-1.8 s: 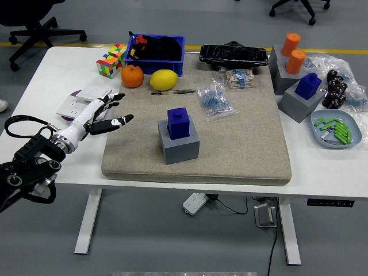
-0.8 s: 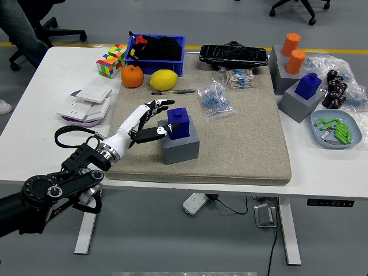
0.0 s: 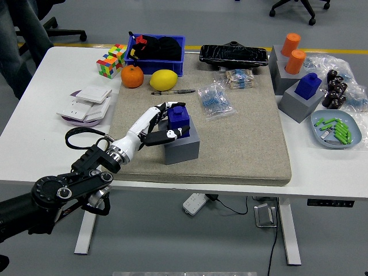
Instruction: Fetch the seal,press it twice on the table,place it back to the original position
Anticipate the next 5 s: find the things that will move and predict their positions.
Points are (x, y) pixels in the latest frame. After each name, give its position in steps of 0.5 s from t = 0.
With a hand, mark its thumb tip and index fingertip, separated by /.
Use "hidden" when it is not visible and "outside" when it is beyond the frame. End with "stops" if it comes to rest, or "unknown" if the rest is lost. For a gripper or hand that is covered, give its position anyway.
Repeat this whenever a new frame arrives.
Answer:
blue block-shaped seal: (179, 122) (180, 123) (180, 123) (180, 122) (179, 122) (179, 123) (180, 121) (167, 102) (125, 112) (122, 129) (128, 133)
left robot hand: (189, 127)/(185, 104) (185, 140)/(181, 110) (186, 136)/(182, 107) (186, 132)/(183, 103) (186, 127)/(183, 98) (186, 127)/(184, 100) (188, 124)/(185, 100) (175, 108)/(170, 82) (133, 116)/(127, 93) (131, 133)/(126, 111) (133, 140)/(132, 116)

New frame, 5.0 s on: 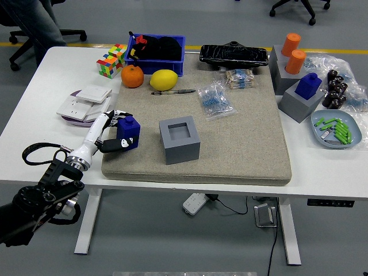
blue block-shaped seal: (128, 133) (123, 135) (119, 137) (117, 141) (121, 134) (143, 115) (172, 108) (180, 118) (177, 122) (179, 125) (179, 126)
left robot hand: (133, 140)/(132, 116) (129, 141)/(127, 117) (126, 143)/(122, 119) (123, 147)/(119, 124) (126, 141)/(121, 118) (148, 123)/(143, 97) (177, 116)/(175, 89) (185, 126)/(184, 101) (182, 131)/(181, 106) (184, 135)/(182, 110) (184, 135)/(182, 109)

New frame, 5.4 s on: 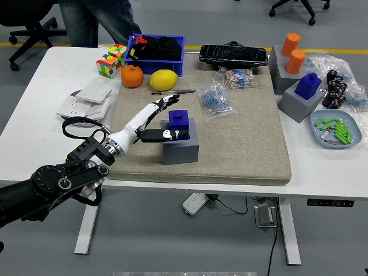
left robot hand: (187, 132)/(179, 95) (159, 105)/(144, 74) (90, 84)/(68, 63) (71, 94)/(47, 75) (70, 96)/(48, 79) (70, 97)/(49, 81) (71, 97)/(50, 81) (71, 96)/(52, 80) stops

